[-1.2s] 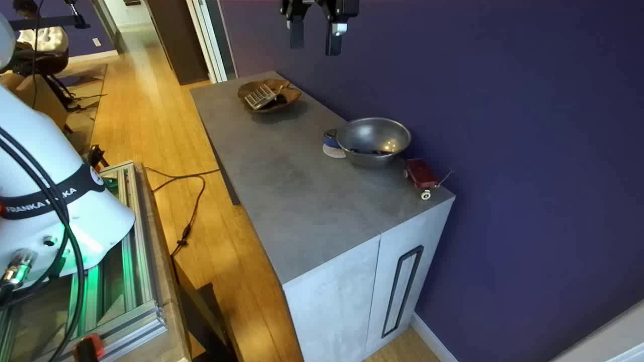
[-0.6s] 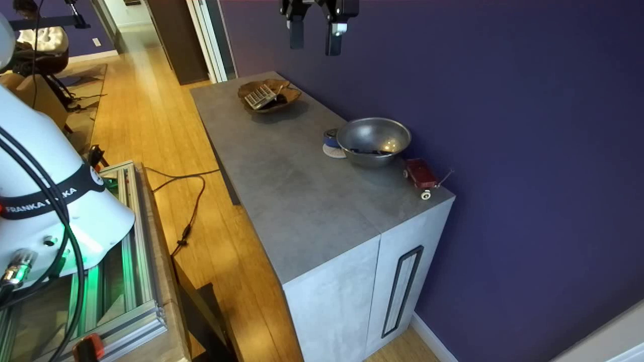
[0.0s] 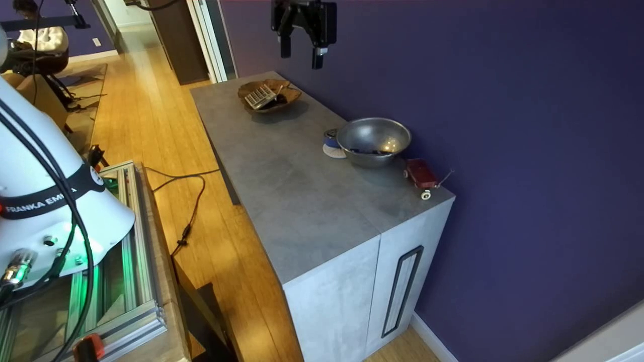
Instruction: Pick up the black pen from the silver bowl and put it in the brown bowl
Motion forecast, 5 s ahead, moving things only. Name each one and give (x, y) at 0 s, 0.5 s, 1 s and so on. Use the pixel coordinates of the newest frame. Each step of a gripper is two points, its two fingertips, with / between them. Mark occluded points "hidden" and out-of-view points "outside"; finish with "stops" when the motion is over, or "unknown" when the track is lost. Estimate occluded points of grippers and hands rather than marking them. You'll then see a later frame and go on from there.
black pen: (370, 152) (370, 152) (370, 152) (370, 152) (370, 152) (372, 148) (371, 139) (338, 119) (306, 99) (276, 83) (258, 78)
gripper: (318, 68)/(289, 59) (339, 105)/(322, 90) (355, 112)/(341, 94) (376, 132)/(371, 113) (377, 155)/(375, 140) (380, 157)/(380, 152) (384, 142)/(384, 139) (348, 102)/(346, 100) (285, 87)/(283, 85) (283, 84)/(280, 83) (263, 76)/(260, 76)

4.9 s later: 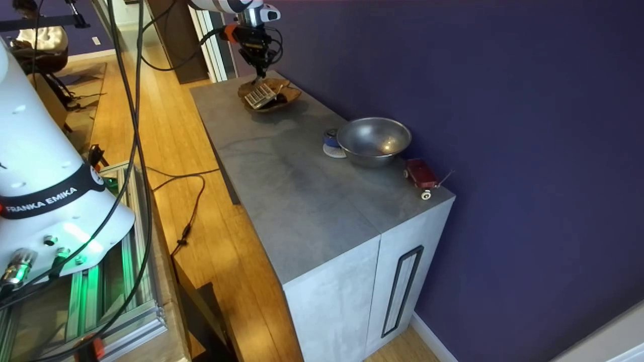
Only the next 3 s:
black pen: (259, 78) (257, 78) (258, 78) (272, 78) (284, 79) (287, 84) (289, 88)
gripper: (265, 77)/(262, 77) (261, 72)/(258, 73) (256, 72)/(253, 72) (270, 72)/(267, 73) (282, 74)/(276, 78) (278, 53)/(262, 62) (246, 28)/(229, 40)

